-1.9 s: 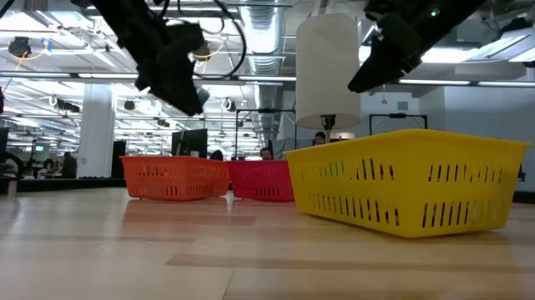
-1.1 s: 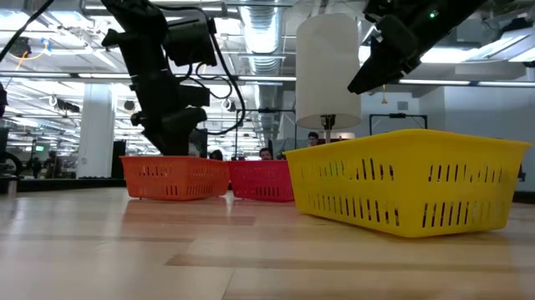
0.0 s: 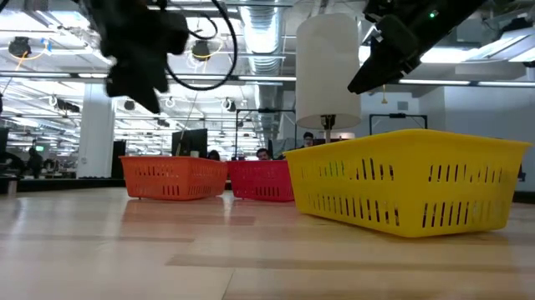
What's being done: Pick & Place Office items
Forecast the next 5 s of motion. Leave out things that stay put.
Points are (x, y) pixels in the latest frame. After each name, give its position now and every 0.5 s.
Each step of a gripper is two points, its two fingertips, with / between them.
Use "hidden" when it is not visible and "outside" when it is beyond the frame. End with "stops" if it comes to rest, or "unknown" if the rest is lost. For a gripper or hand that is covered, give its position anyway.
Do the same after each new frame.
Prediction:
roll of clear tape: hidden hidden hidden hidden hidden hidden hidden hidden (209, 51) (226, 49) (232, 42)
robot's left gripper: (161, 114)/(168, 97) outside outside outside outside outside outside (74, 83)/(70, 66) (219, 31)/(218, 21) (229, 34)/(228, 25) (230, 34)/(230, 26)
robot's right gripper: (348, 89)/(354, 91) (340, 79)/(347, 84) (336, 74)/(343, 79) (336, 73)/(343, 79) (336, 74)/(343, 79) (336, 74)/(343, 79) (335, 73)/(344, 81) (330, 75)/(341, 85) (264, 71)/(273, 78) (252, 38)/(263, 50) (240, 25)/(250, 41)

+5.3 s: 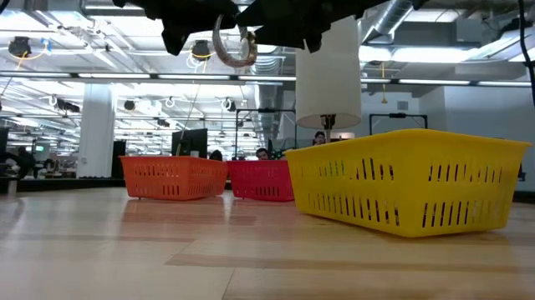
roll of clear tape: (235, 38) (243, 39) (247, 40) (269, 50) (337, 72) (350, 118) hidden hidden hidden hidden hidden
robot's left gripper: (236, 24)/(236, 14) (243, 19)/(244, 9) (243, 19)/(244, 9) (240, 38)/(241, 20) (240, 40)/(240, 18) (239, 41)/(240, 22) (238, 42)/(239, 23) (238, 32)/(238, 12) outside (147, 24)/(142, 12) (145, 38)/(139, 28)
robot's right gripper: (240, 23)/(249, 39) (240, 27)/(250, 42) (244, 34)/(248, 40) (246, 39)/(247, 40) (312, 71)/(312, 72) (371, 112)/(370, 116) (373, 110)/(370, 125) outside/(425, 32) outside outside (437, 27)/(421, 39)

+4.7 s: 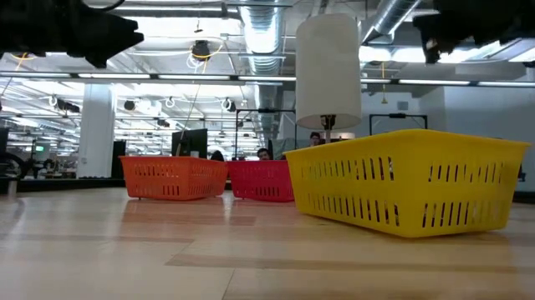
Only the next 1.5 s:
robot's left gripper: (145, 35)/(139, 25) (145, 40)/(139, 30) (143, 48)/(135, 36) (143, 47)/(135, 35)
robot's right gripper: outside/(415, 13) (443, 32)/(426, 44) (448, 45)/(430, 57) (448, 48)/(430, 60)

